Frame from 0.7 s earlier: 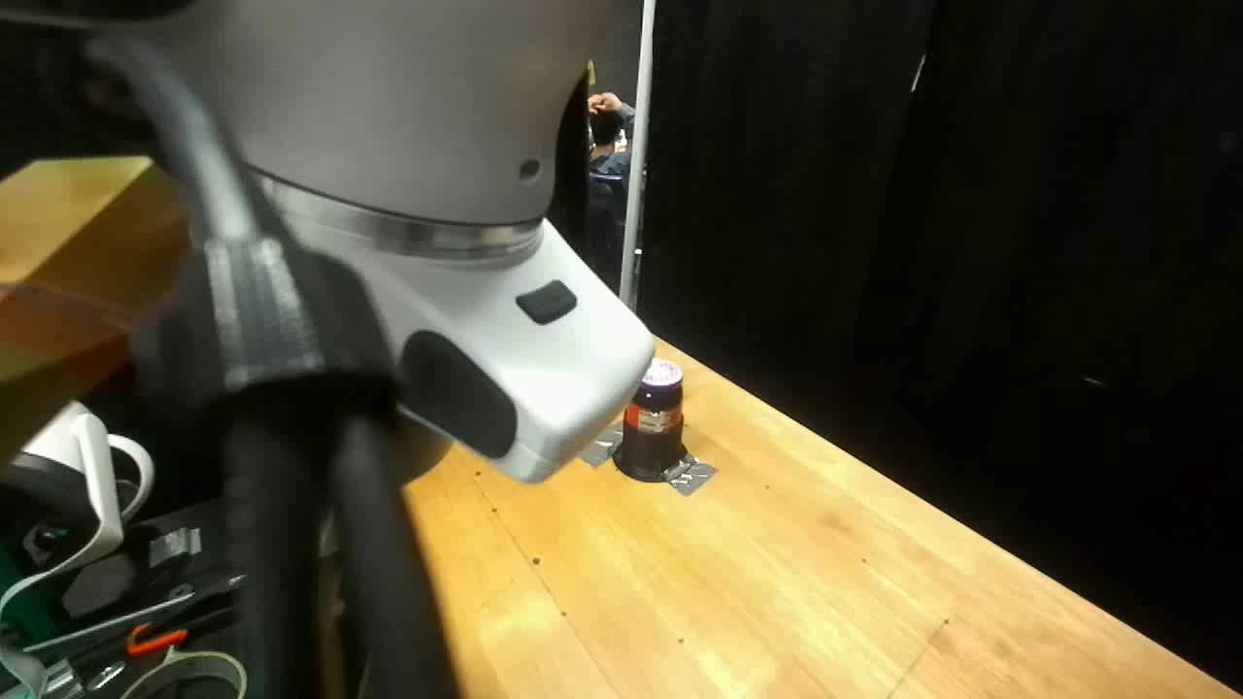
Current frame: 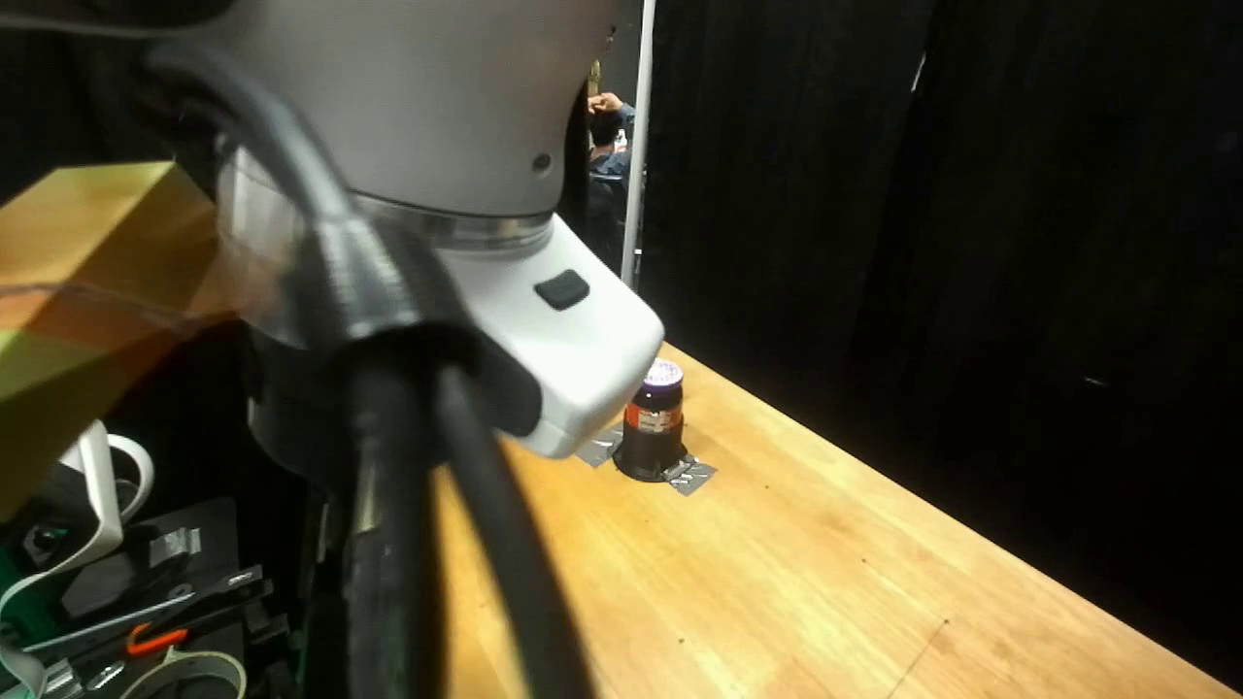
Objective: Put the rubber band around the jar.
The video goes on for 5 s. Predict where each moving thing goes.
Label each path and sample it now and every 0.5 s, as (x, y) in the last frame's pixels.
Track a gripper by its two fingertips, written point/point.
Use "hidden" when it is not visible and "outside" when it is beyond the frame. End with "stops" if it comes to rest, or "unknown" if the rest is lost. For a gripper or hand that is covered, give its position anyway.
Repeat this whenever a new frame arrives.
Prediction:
thin rubber band: hidden (585, 414) (619, 390) (668, 357) (673, 358) (666, 361) (660, 366) (656, 375) (653, 382) (650, 389) (645, 398)
gripper: (334, 691)/(347, 522) (569, 514)/(513, 435) (653, 420)/(593, 373) (695, 391)/(641, 356) (709, 385)/(658, 355) (689, 392)/(637, 364) (685, 393)/(633, 367) (681, 401)/(627, 377) (677, 410)/(622, 389) (677, 414)/(625, 393) (666, 430)/(609, 406)

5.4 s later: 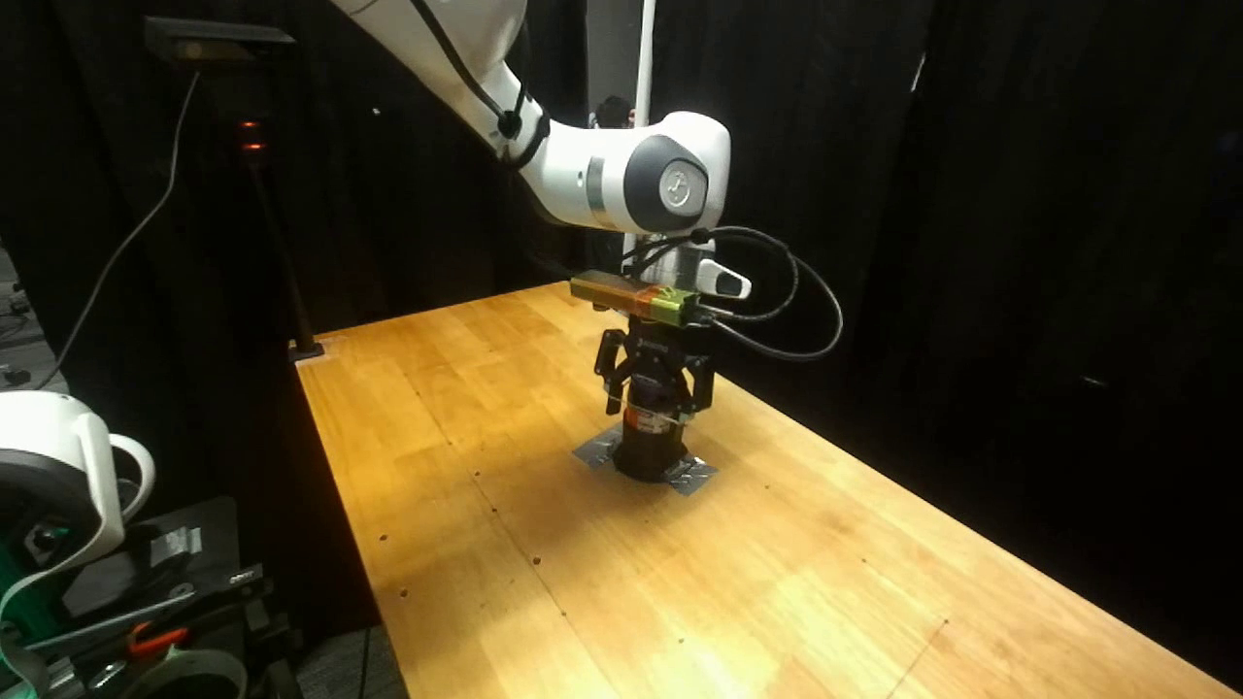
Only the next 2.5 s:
thin rubber band: (647, 410) (641, 417) (644, 406) (647, 393) (634, 405) (622, 417)
gripper: (673, 439)/(615, 415) (676, 437)/(620, 419) (650, 455)/(623, 445) (671, 411)/(661, 407) (608, 444)/(598, 438) (593, 457)/(583, 450)

